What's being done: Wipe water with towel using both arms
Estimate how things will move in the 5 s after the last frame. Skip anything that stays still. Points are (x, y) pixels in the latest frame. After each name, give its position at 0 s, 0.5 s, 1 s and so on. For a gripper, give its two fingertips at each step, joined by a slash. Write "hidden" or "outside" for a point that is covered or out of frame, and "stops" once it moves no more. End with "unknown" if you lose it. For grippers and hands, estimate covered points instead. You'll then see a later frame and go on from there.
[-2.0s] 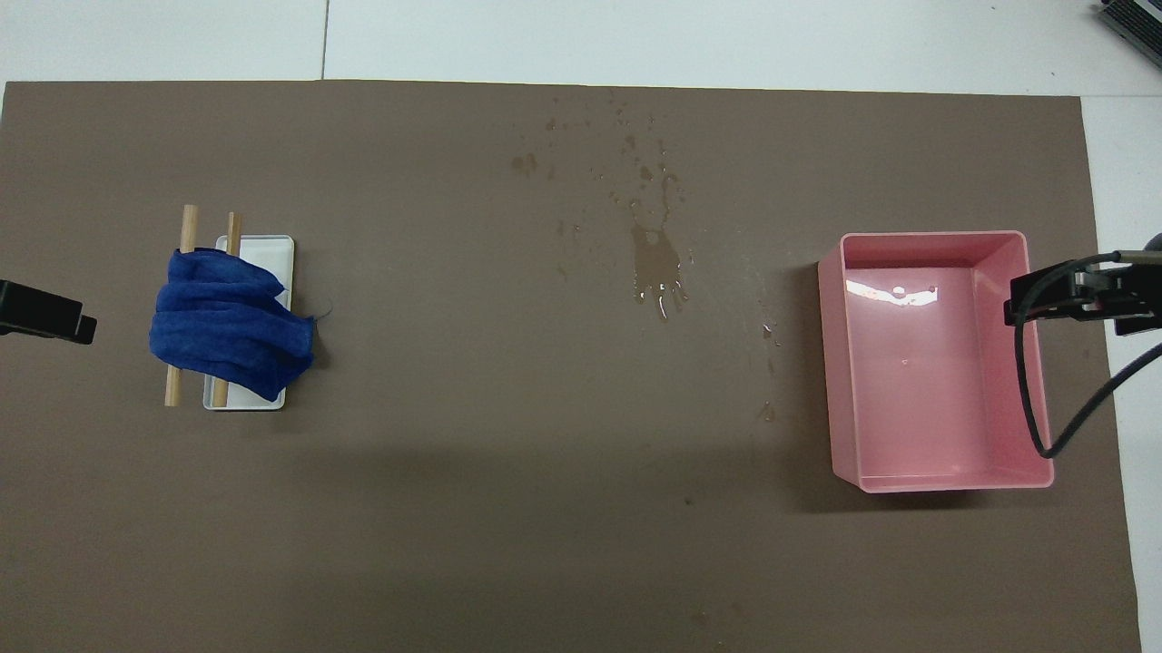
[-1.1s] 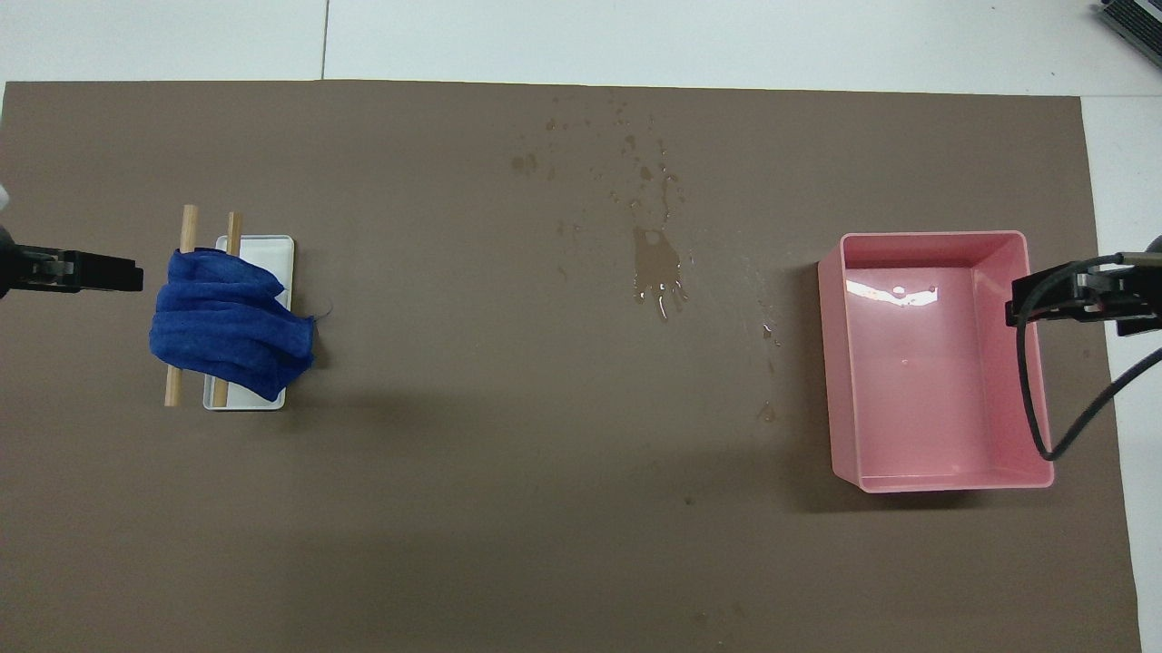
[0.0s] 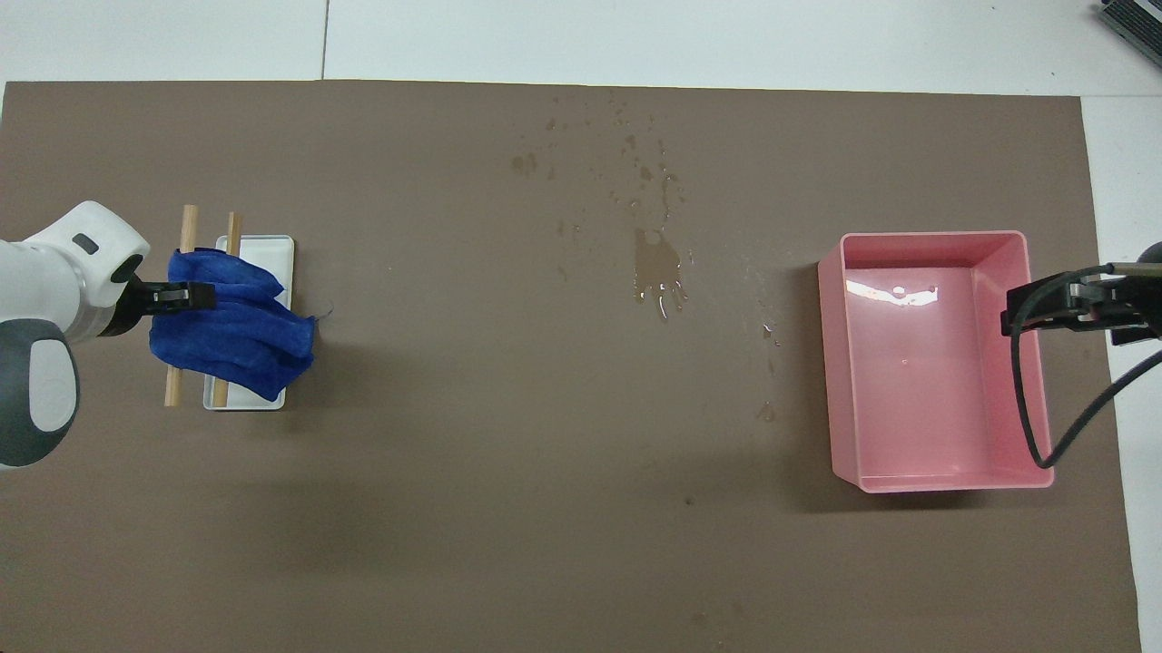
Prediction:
blue towel: (229, 323) (229, 323) (226, 320) (209, 321) (285, 313) (370, 303) (450, 298) (510, 293) (570, 283) (606, 276) (604, 281)
robot's left gripper: (203, 298)/(138, 304) (192, 297)/(161, 301) (170, 295)/(160, 297) (154, 298)/(143, 300) (222, 284)/(217, 294) (313, 275)/(312, 288) (404, 260)/(407, 272) (472, 266)/(476, 278) (517, 259)/(522, 272) (583, 266)/(589, 280) (589, 264)/(596, 277)
robot's right gripper: (1112, 333)/(1008, 324) (1110, 340)/(1006, 332) (1107, 346)/(1004, 337) (1107, 346)/(1004, 338) (1108, 347)/(1005, 338) (1076, 346)/(976, 325) (895, 367)/(825, 295) (691, 343)/(673, 236) (624, 308)/(623, 202) (614, 299)/(614, 195) (595, 314)/(591, 211)

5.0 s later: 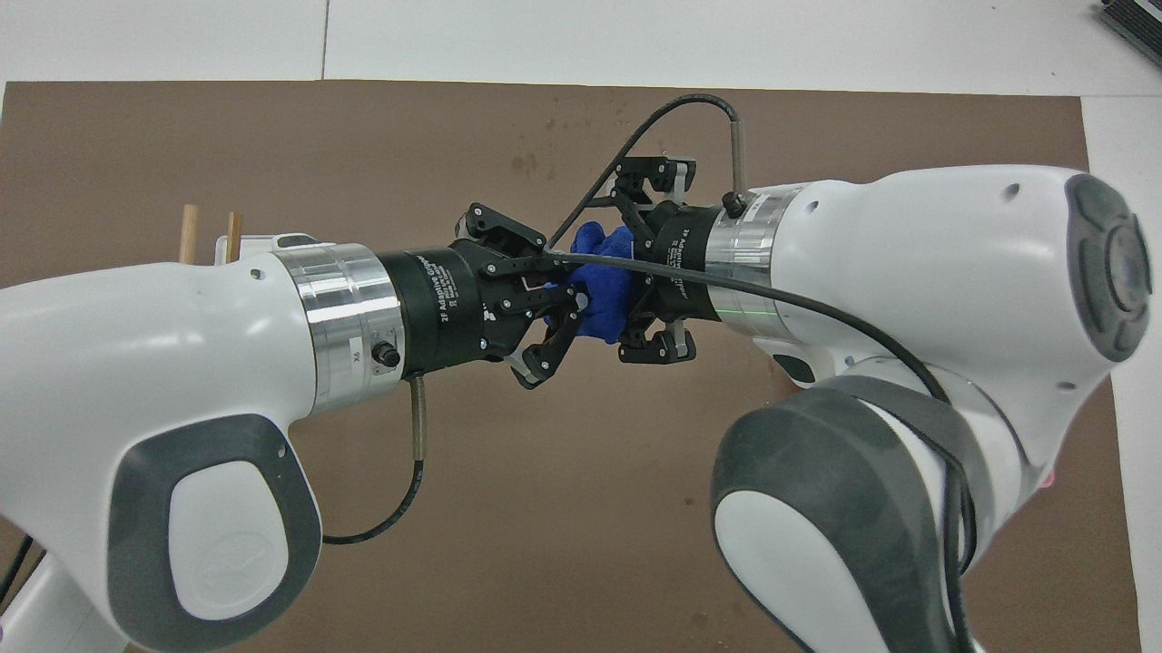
blue towel: (605, 281) (598, 275) (610, 263) (649, 237) (668, 211) (670, 195) (667, 219) (662, 242) (666, 269) (666, 327) (669, 381)
robot's left gripper: (590, 264)/(596, 277) (582, 256)/(588, 269) (564, 232)/(593, 289) (426, 178)/(479, 268) (279, 170)/(311, 269) (179, 221)/(129, 301) (130, 278)/(32, 309) (151, 278)/(49, 290) (142, 296)/(42, 295) (142, 313)/(41, 312) (147, 318)/(47, 316)
robot's right gripper: (596, 314)/(593, 210) (585, 295)/(583, 239) (601, 271)/(601, 242) (645, 253)/(643, 230) (664, 212)/(659, 194) (661, 204)/(651, 192) (656, 239)/(644, 230) (650, 269)/(639, 261) (658, 297)/(646, 290) (655, 360)/(642, 351) (672, 423)/(658, 415)

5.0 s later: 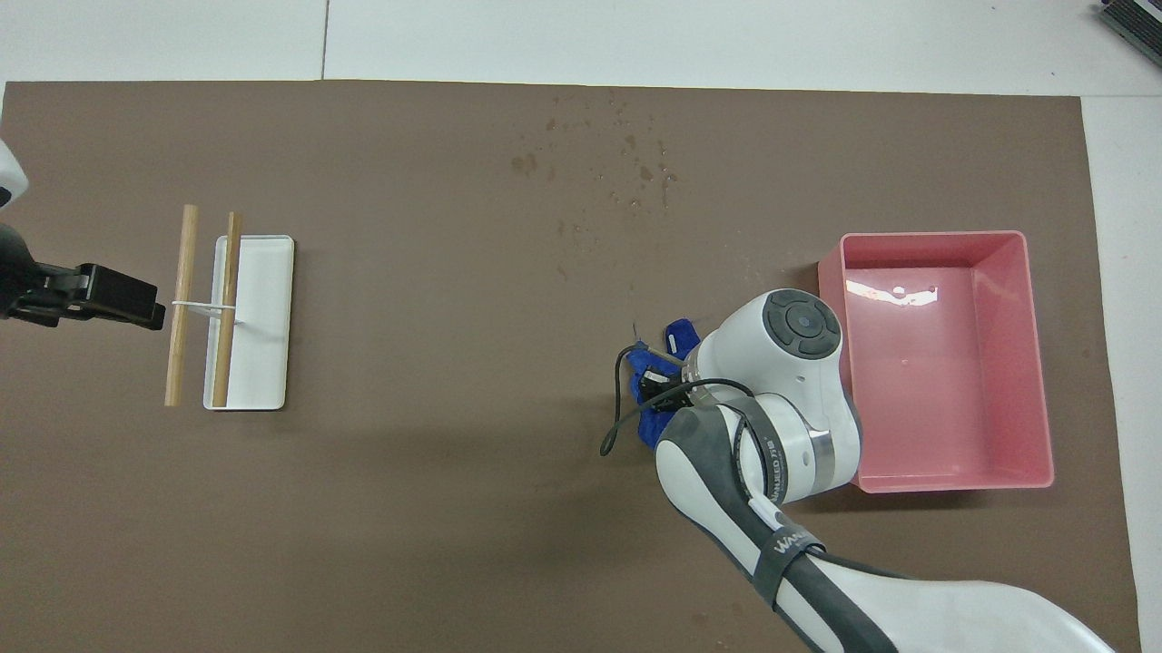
blue towel: (666, 381) (723, 379) (838, 368) (945, 360) (924, 398) (905, 406) (897, 417) stops
robot's left gripper: (147, 317)/(47, 316) (147, 319)/(48, 318) (147, 319)/(48, 318) (147, 319)/(48, 318) (147, 319)/(48, 318) (147, 319)/(48, 318) (147, 319)/(48, 318) (147, 319)/(48, 318) (147, 319)/(48, 318) (138, 314)/(37, 314) (148, 293)/(45, 288)
robot's right gripper: (671, 421)/(657, 413) (724, 396)/(709, 387) (864, 371)/(848, 359) (946, 379)/(930, 369) (924, 417)/(909, 410) (929, 425)/(892, 407) (986, 389)/(916, 361) (1041, 329)/(953, 311) (1160, 305)/(1060, 287) (1159, 321)/(1056, 309) (1153, 329)/(1050, 319)

